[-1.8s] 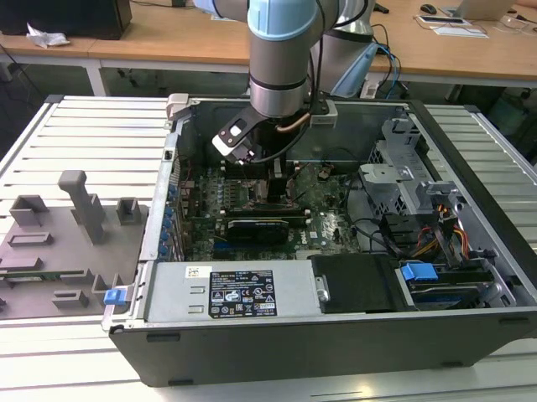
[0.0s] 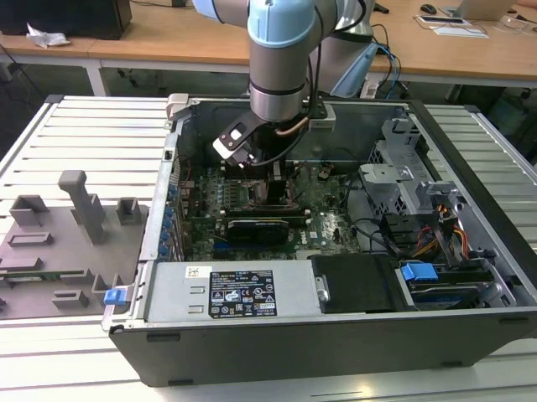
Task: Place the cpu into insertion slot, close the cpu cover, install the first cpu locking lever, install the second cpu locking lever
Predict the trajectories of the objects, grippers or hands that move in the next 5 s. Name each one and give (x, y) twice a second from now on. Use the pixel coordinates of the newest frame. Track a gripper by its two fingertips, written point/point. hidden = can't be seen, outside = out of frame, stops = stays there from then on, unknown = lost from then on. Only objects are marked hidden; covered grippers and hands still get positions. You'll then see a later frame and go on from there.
gripper: (273, 204)/(270, 186) (272, 204)/(270, 186) (272, 204)/(270, 187) (272, 205)/(270, 187) (272, 205)/(270, 187) (272, 206)/(270, 186) (273, 203)/(270, 183) (273, 197)/(271, 183) (272, 191)/(271, 187) stops

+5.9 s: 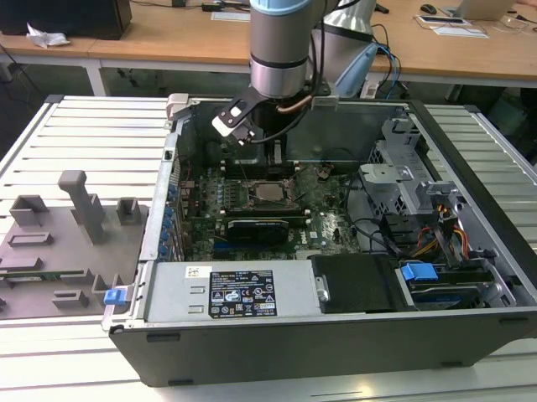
gripper: (272, 180)/(272, 180) (272, 178)/(272, 178) (273, 176)/(273, 175) (273, 173)/(273, 173) (273, 173)/(273, 172) (273, 172)/(273, 172) (273, 171)/(273, 171) (273, 170)/(273, 170) (273, 168)/(273, 168) (274, 167)/(274, 167) (281, 167)/(281, 167)

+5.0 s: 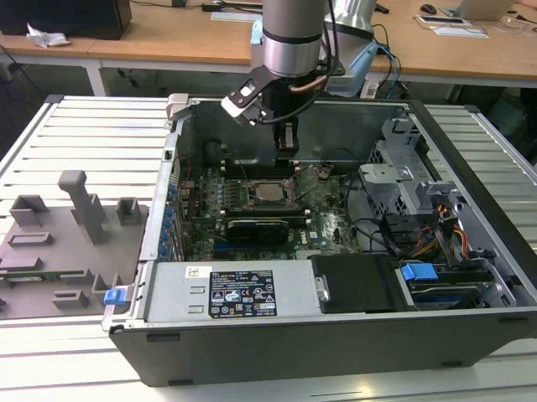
gripper: (281, 167)/(281, 167) (284, 167)/(284, 167) (287, 167)/(287, 167) (290, 167)/(289, 167) (292, 167)/(292, 167) (296, 167)/(296, 167) (298, 167)/(298, 167) (300, 167)/(300, 167) (301, 167)/(301, 167) (303, 167)/(303, 167) (306, 167)/(306, 167)

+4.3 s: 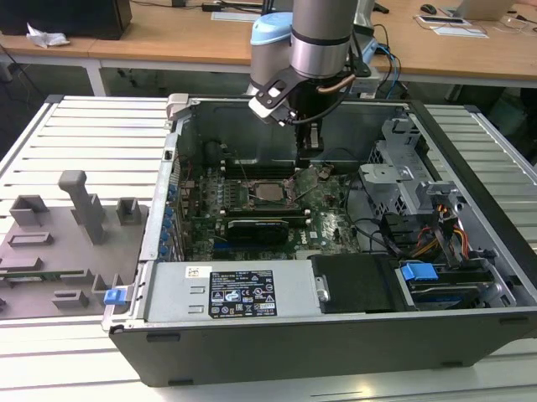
gripper: (302, 167)/(302, 167) (305, 167)/(305, 167) (309, 167)/(309, 167) (318, 167)/(317, 167) (323, 168)/(323, 168) (326, 170)/(326, 170) (327, 174)/(327, 174) (323, 175)/(323, 174) (318, 175)/(318, 175) stops

